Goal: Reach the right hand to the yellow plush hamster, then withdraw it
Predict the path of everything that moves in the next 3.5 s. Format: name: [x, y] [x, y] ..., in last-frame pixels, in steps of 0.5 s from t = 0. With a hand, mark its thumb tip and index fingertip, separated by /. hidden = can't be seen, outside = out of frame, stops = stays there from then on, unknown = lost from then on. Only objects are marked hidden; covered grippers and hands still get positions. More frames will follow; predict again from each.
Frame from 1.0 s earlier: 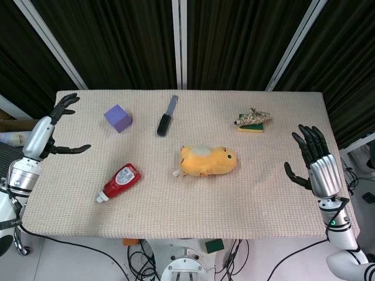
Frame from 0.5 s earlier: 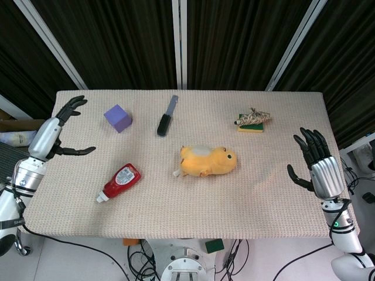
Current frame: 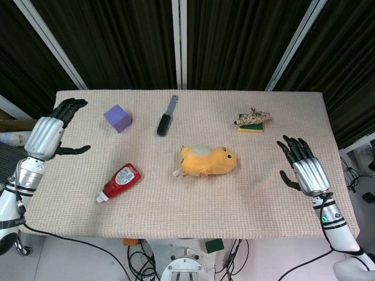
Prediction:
left robot hand: [90, 147]/[87, 103] [83, 151]/[82, 110] [80, 155]/[78, 113] [78, 154]/[78, 113] [78, 155]/[78, 113] [78, 154]/[78, 113] [75, 157]/[73, 116] [70, 162]/[65, 119]
right robot hand: [281, 171]/[278, 142] [253, 172]/[243, 143] [232, 174]/[223, 142] [225, 171]/[218, 139] [225, 173]/[218, 143] [225, 170]/[219, 146] [235, 174]/[230, 145] [250, 177]/[244, 139]

